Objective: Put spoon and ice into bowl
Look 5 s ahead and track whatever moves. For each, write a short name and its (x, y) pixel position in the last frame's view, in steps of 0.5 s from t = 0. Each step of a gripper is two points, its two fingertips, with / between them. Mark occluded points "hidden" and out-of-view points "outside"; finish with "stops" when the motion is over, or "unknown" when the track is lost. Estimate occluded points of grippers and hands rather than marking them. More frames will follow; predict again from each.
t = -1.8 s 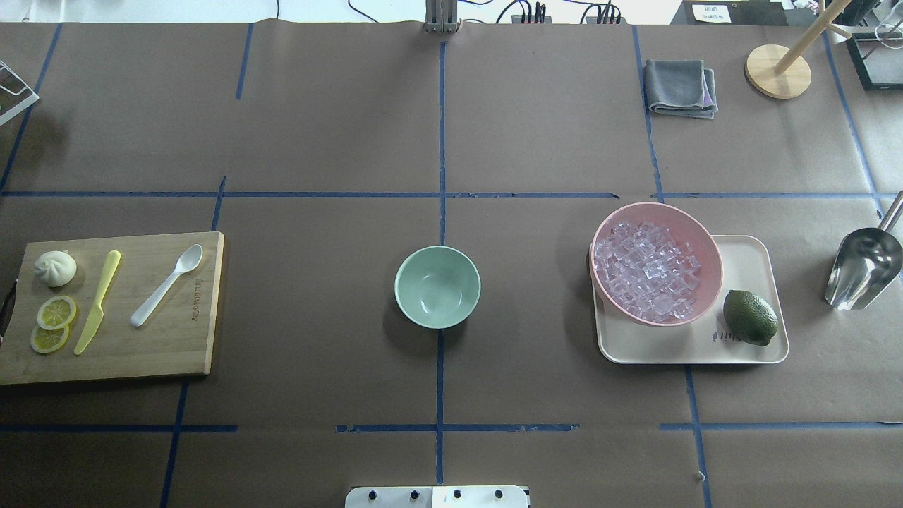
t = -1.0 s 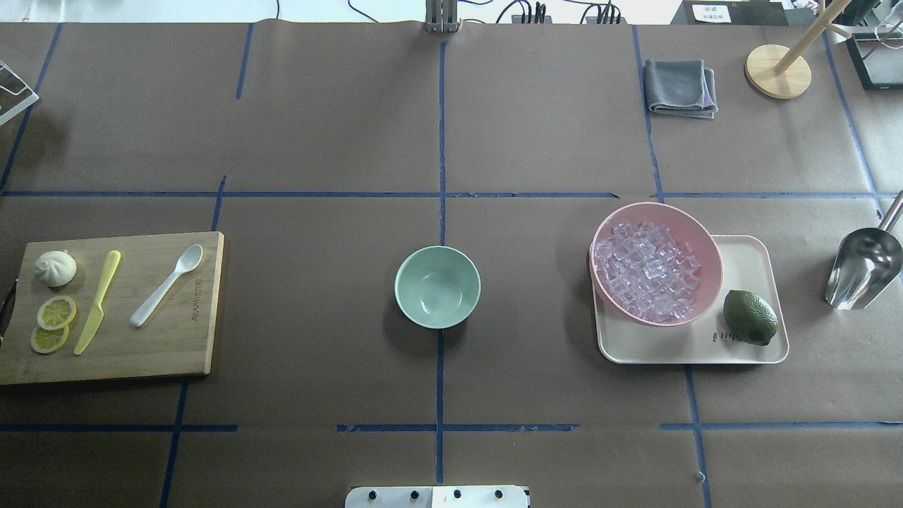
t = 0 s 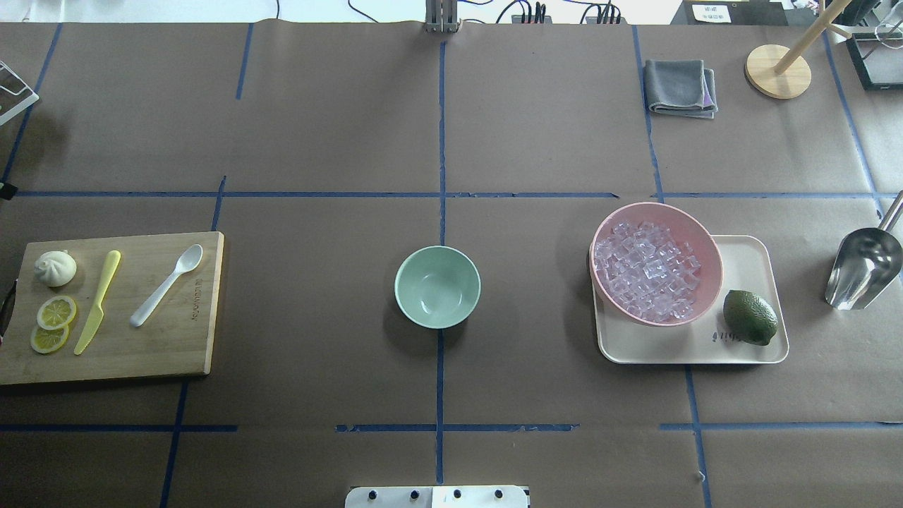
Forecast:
white plastic spoon: (168, 284) (168, 284) (168, 284) (168, 284) (168, 284) (169, 284) (169, 284) (172, 281) (240, 278) (360, 284) (443, 289)
robot's left gripper: outside/(19, 196) (77, 217)/(113, 240) (123, 239)/(156, 268) (138, 251)/(170, 281) (153, 263)/(186, 291) (162, 271)/(188, 293) (172, 279)/(184, 288) (179, 279)/(185, 284) (232, 268)/(239, 271) (361, 283)/(370, 286) (447, 284)/(456, 286)

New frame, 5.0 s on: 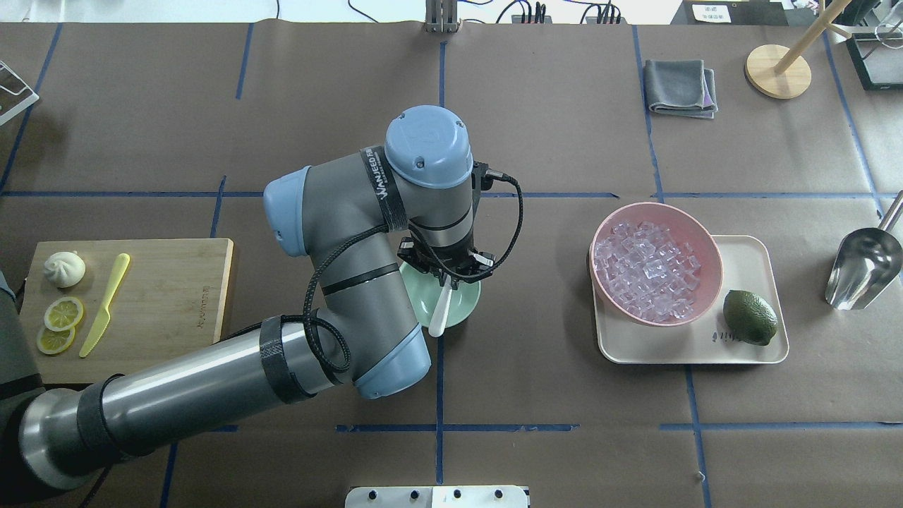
white plastic spoon: (446, 289) (429, 299) (429, 306) stops
robot's left gripper: (448, 284)/(457, 286) (432, 292)/(441, 294) (412, 293)/(444, 300) (373, 286)/(428, 298) (243, 243)/(296, 261) (37, 177)/(87, 199) outside outside outside stops
robot's right gripper: outside outside outside outside outside outside outside outside outside (817, 206)/(869, 196) (701, 233)/(757, 222)

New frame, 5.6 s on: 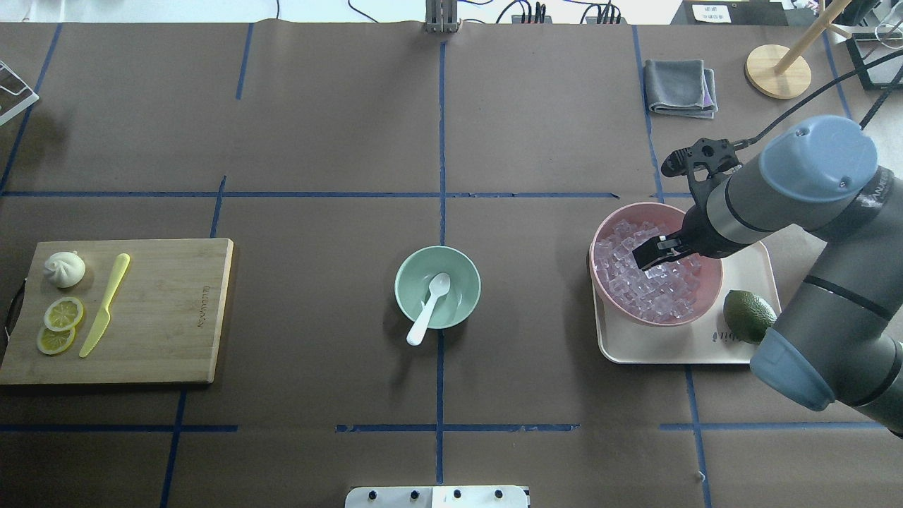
clear ice cube: (631, 279) (631, 279) (631, 279) (631, 272) (601, 256) hidden hidden hidden hidden hidden hidden
robot's right gripper: (643, 265)/(696, 251) (634, 279)/(684, 264) (635, 283)/(674, 271) (644, 279)/(659, 274) (611, 256)/(627, 254) (541, 249)/(557, 251) (456, 262)/(472, 265) (435, 286)/(451, 289) (433, 294)/(449, 297) (431, 297)/(447, 300) (415, 293)/(457, 301)

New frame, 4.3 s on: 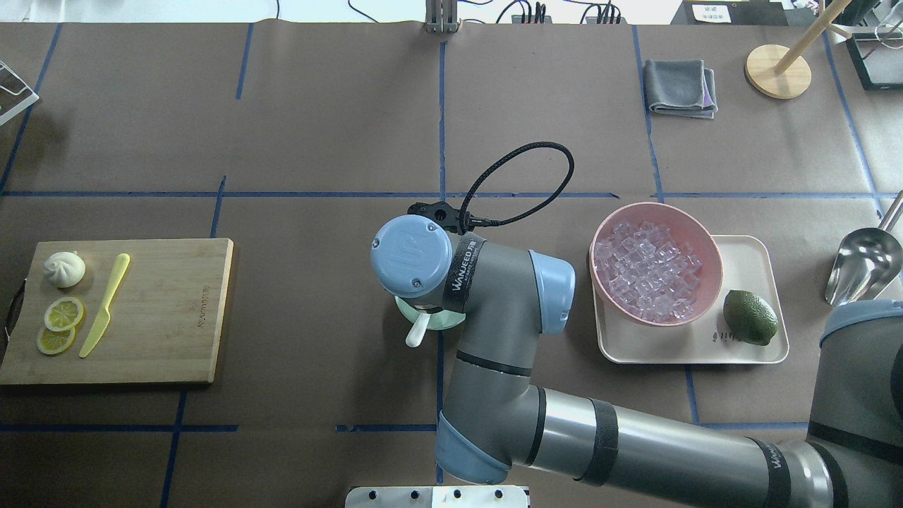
robot's right gripper: (432, 297)/(447, 300) (423, 296)/(452, 301) (411, 279)/(465, 288) (490, 223)/(546, 229) (639, 176)/(697, 171) (847, 190)/outside outside outside stops

